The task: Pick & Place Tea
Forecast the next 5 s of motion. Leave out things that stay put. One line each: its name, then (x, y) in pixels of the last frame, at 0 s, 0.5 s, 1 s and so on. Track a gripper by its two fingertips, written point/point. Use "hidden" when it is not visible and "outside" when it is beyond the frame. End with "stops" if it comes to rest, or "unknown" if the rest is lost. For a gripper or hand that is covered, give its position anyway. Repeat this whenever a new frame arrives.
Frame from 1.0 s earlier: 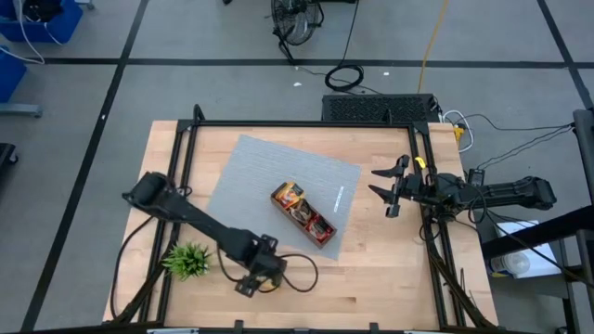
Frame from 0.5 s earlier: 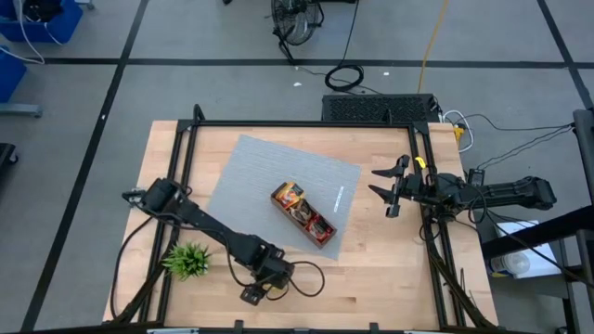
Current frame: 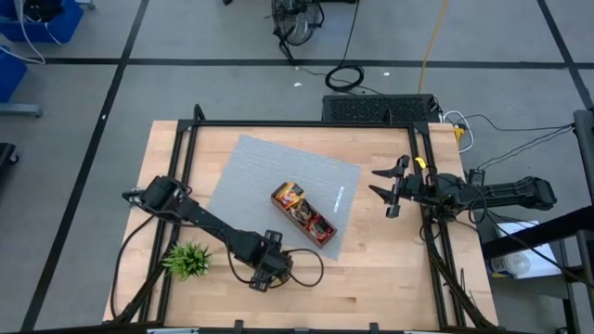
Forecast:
yellow tea packet: (270, 282) hidden hidden hidden hidden hidden (277, 188) (290, 197) stops
robot's left gripper: (273, 251)/(268, 269) (277, 259)/(277, 261) (272, 248)/(271, 256) (270, 232)/(266, 253) (266, 238)/(265, 244) (274, 226)/(274, 227) (279, 187)/(280, 188) (297, 198)/(297, 198) (290, 196)/(291, 197) (288, 196)/(292, 201) (287, 191)/(294, 202)

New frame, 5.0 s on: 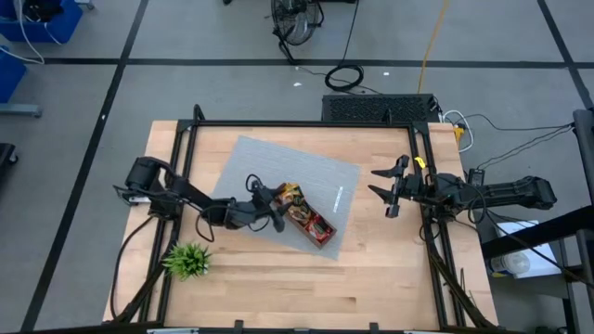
robot's left gripper: (287, 191)/(294, 202) (275, 172)/(284, 186) (235, 156)/(244, 170) (238, 171)/(243, 186) (231, 171)/(234, 186) (230, 176)/(232, 190) (229, 178)/(231, 192) (231, 187)/(229, 203) (230, 183)/(231, 198) stops
robot's right gripper: (367, 184)/(370, 172) (367, 184)/(370, 172) (367, 184)/(370, 172) (367, 184)/(370, 172) (367, 184)/(370, 172) (367, 184)/(370, 172) (367, 184)/(370, 172) (367, 184)/(370, 172) (367, 193)/(368, 181) (376, 202)/(375, 190) (377, 207)/(375, 195)

